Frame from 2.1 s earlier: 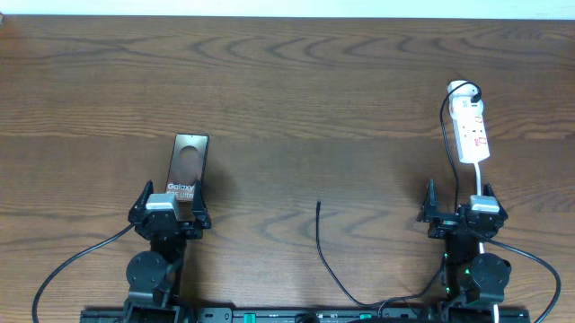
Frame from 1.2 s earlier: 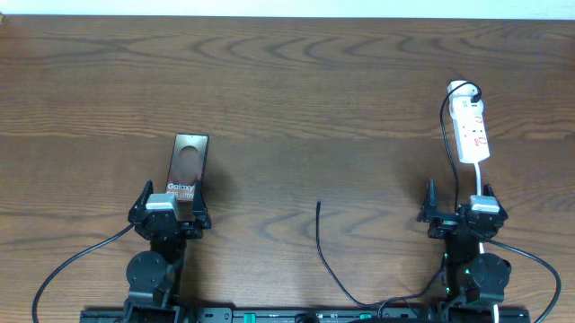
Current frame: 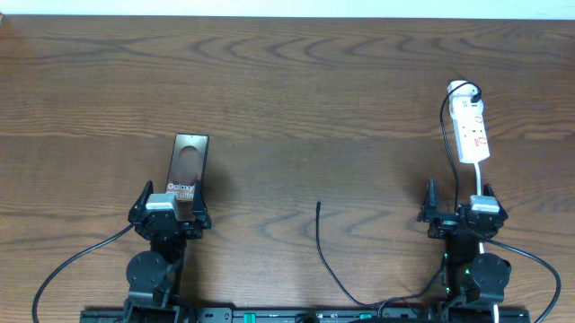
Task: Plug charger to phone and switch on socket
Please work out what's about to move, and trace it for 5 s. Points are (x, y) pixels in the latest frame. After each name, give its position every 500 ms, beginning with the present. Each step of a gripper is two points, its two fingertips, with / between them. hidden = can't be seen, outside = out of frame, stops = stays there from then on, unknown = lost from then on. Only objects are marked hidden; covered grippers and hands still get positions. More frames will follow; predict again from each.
robot's left gripper: (155, 185)/(198, 185) (153, 185)/(197, 184) (151, 174)/(196, 174) (157, 103)/(203, 104) (149, 116)/(189, 111) (145, 112)/(178, 108) (149, 141)/(193, 138) (163, 160)/(204, 158) (165, 163)/(205, 163) stops

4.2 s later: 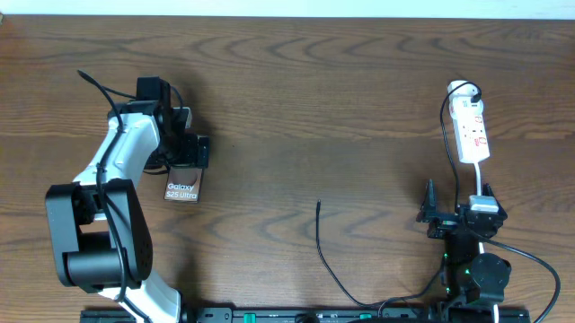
robot's left gripper: (165, 164)/(205, 163) (168, 167)/(207, 167) (163, 166)/(203, 167) (164, 166)/(203, 167) (166, 166)/(205, 167) (167, 164)/(206, 165) (168, 166)/(207, 166) (166, 169)/(205, 170) (166, 170)/(204, 171) (166, 167)/(205, 169) (178, 163)/(216, 169)

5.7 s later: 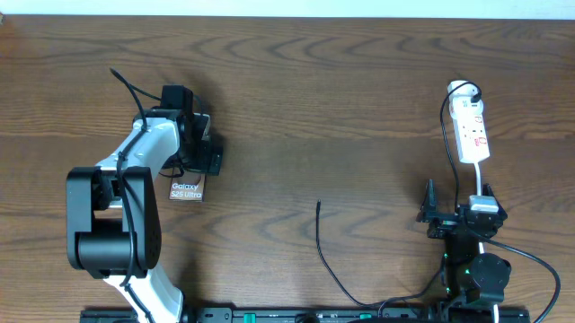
Galaxy smartphone: (190, 168) (191, 168) (192, 168) (193, 168) (194, 169) (194, 169) (194, 169) (194, 166) (192, 154) (204, 124) (217, 107)
robot's left gripper: (178, 166)/(216, 171) (178, 167)/(216, 172) (179, 167)/(215, 172) (180, 167)/(213, 172) (182, 168)/(211, 172) (182, 168)/(210, 172) (182, 168)/(211, 172) (182, 167)/(211, 172) (180, 154)/(209, 156) (196, 124)/(225, 116) (216, 117)/(222, 88)

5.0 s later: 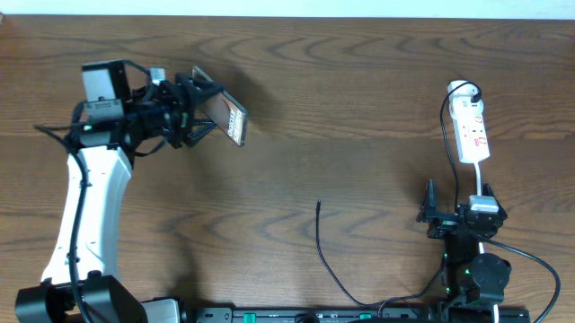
Galaxy smartphone: (218, 106) (210, 111) (204, 121) (199, 142) (209, 164) (211, 165) (212, 163) (209, 160) (210, 159) (224, 160) (227, 160)
robot's left gripper: (216, 117)/(221, 87) (212, 118)/(206, 82) (213, 118)/(206, 82) (197, 159)/(202, 125) (200, 177)/(213, 146) (200, 175)/(213, 144) (200, 174)/(213, 143) (196, 171)/(209, 140) (204, 174)/(210, 141) (221, 177)/(223, 144) (223, 178)/(225, 144)
robot's right gripper: (431, 181)/(483, 185) (431, 181)/(483, 185) (431, 181)/(483, 185) (431, 181)/(483, 185) (440, 177)/(493, 183) (430, 154)/(477, 152) (369, 83)/(381, 75) (310, 104)/(316, 120) (244, 151)/(255, 153) (230, 161)/(242, 159) (224, 164)/(234, 164)

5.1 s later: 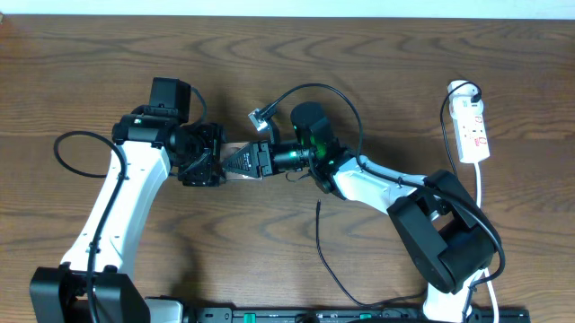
Galaxy smartphone: (227, 161) (228, 161) (228, 160) (243, 145) (261, 127) (283, 100) (258, 87) (245, 83) (243, 84) (241, 86) (238, 90)
robot's left gripper: (223, 177)/(225, 144) (224, 177)/(226, 144) (224, 177)/(226, 144) (224, 176)/(226, 143) (236, 155)/(245, 114) (234, 120)/(247, 87) (223, 105)/(238, 74) (220, 94)/(230, 58) (232, 89)/(238, 54) (230, 83)/(233, 59) (229, 77)/(231, 67)
robot's right gripper: (224, 165)/(233, 164) (226, 164)/(231, 164) (228, 164)/(230, 164) (230, 164)/(230, 164) (253, 141)/(254, 141) (290, 100)/(290, 101) (260, 83)/(260, 83) (247, 86)/(247, 87) (247, 85)/(247, 86) (245, 89)/(245, 90) (240, 94)/(240, 95)

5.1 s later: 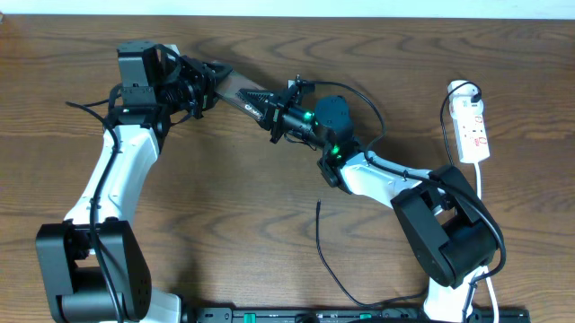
Galaxy smartphone: (237, 91) (237, 91) (237, 91) (236, 92) (236, 92) (195, 81) (177, 82) (175, 92) (193, 105) stops
robot's left gripper: (229, 78)/(230, 68) (228, 77)/(230, 68) (227, 77)/(228, 71) (226, 74)/(227, 73) (226, 76)/(226, 74) (196, 70)/(196, 69) (145, 61)/(144, 60) (178, 65)/(177, 64) (196, 79)/(196, 78) stops
robot's right gripper: (240, 94)/(240, 95) (240, 94)/(240, 94) (238, 94)/(238, 95) (236, 94)/(236, 95) (238, 82)/(233, 107) (238, 81)/(233, 118) (270, 102)/(280, 127) (296, 131)/(328, 150) (296, 170)/(339, 173) (304, 205)/(345, 209) (314, 212)/(332, 215)

